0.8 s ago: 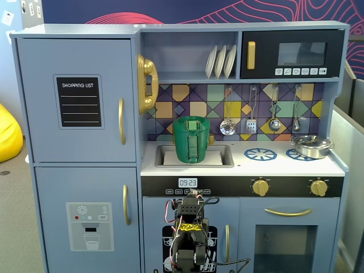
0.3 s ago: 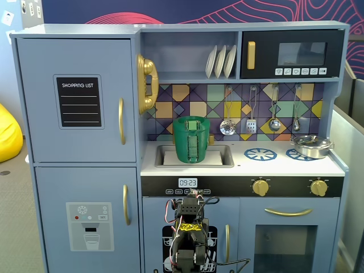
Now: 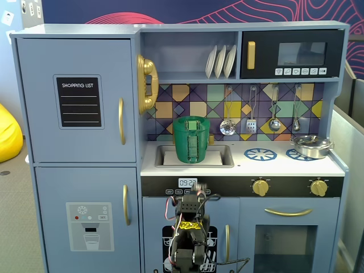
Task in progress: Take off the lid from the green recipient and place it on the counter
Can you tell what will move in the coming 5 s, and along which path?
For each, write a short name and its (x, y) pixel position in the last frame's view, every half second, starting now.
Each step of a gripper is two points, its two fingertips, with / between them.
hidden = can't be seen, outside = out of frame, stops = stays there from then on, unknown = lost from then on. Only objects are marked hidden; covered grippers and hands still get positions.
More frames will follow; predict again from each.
green lid: (192, 123) (192, 123) (192, 123) (192, 123) (192, 123) (193, 117) (215, 114) (257, 124) (258, 143) (259, 158) (258, 159)
black robot gripper: (191, 205)/(196, 205) (186, 158)/(199, 158) (184, 132)/(201, 132) (184, 125)/(201, 125) (187, 125)/(199, 124) (189, 119)/(198, 119) (208, 117)/(217, 117) (246, 125)/(255, 126) (248, 143)/(257, 145) (249, 158)/(259, 159) (242, 156)/(257, 159)

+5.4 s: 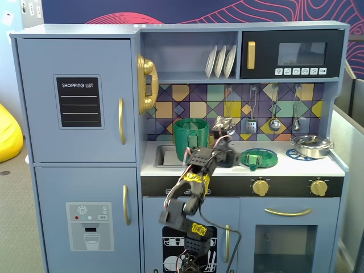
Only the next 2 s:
black robot gripper: (223, 150)/(239, 154) (205, 180)/(215, 181) (190, 205)/(195, 205) (189, 213)/(194, 213) (189, 214)/(194, 214)

